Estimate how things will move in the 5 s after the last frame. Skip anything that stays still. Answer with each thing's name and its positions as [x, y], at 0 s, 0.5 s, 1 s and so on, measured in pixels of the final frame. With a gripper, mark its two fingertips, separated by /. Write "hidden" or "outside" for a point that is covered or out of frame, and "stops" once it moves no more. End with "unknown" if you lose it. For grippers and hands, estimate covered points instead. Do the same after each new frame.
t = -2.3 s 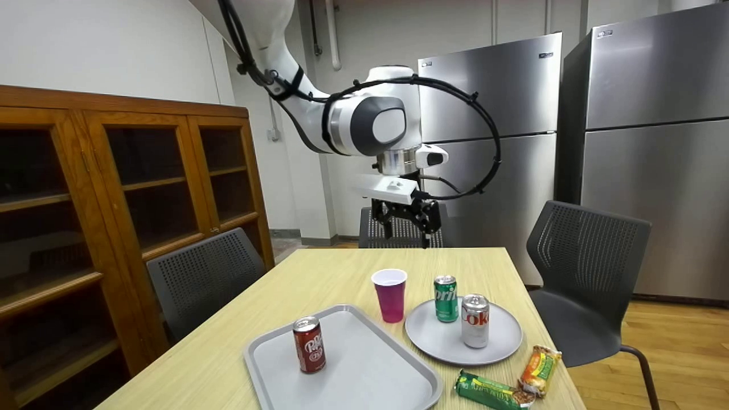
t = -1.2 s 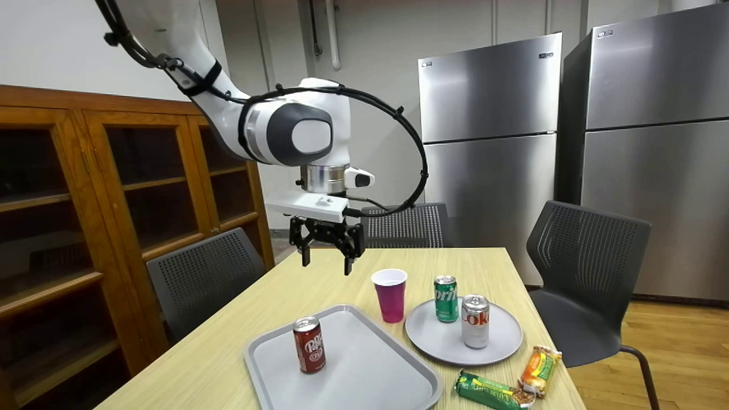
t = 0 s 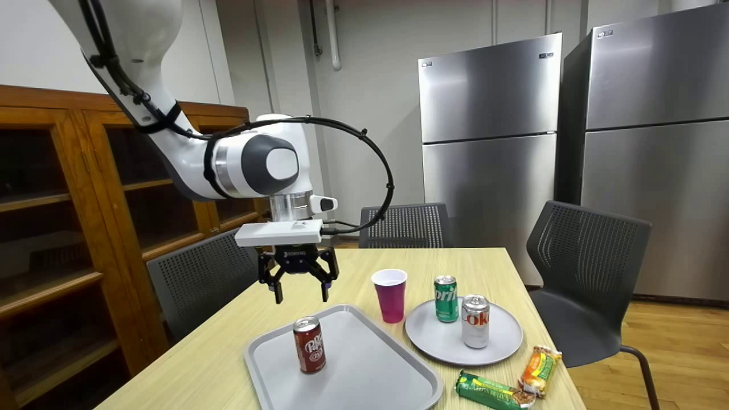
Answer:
dark red Dr Pepper can: [310, 345] [310, 345] [310, 345] [310, 345] [310, 345] [310, 345] [310, 345] [310, 344] [310, 342] [316, 330] [336, 316]
gripper: [325, 299]/[282, 302] [326, 301]/[284, 304] [326, 304]/[283, 308] [324, 317]/[282, 321] [326, 323]/[285, 328] [329, 327]/[289, 332] [330, 331]/[290, 336] [326, 335]/[294, 339] [322, 335]/[295, 339] [328, 322]/[301, 325] [347, 308]/[321, 309]

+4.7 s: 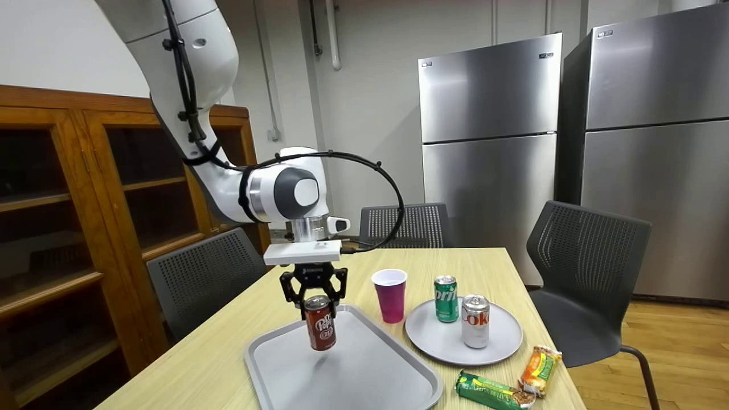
dark red Dr Pepper can: [320, 323] [345, 313] [370, 311] [390, 313] [407, 311] [421, 309] [427, 311] [428, 315] stops
gripper: [333, 316]/[307, 318] [356, 306]/[330, 307] [382, 306]/[357, 304] [403, 309]/[379, 306] [420, 307]/[396, 302] [435, 306]/[411, 300] [441, 308]/[418, 302] [442, 312]/[419, 305] [449, 307]/[415, 299] [449, 299]/[415, 290] [441, 278]/[405, 271]

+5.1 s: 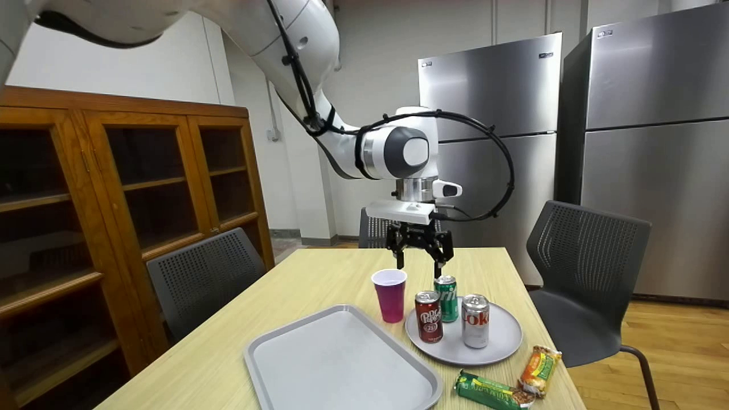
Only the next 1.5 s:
gripper: [438, 277]/[403, 270] [414, 277]/[376, 272] [389, 283]/[346, 281] [374, 287]/[327, 287]

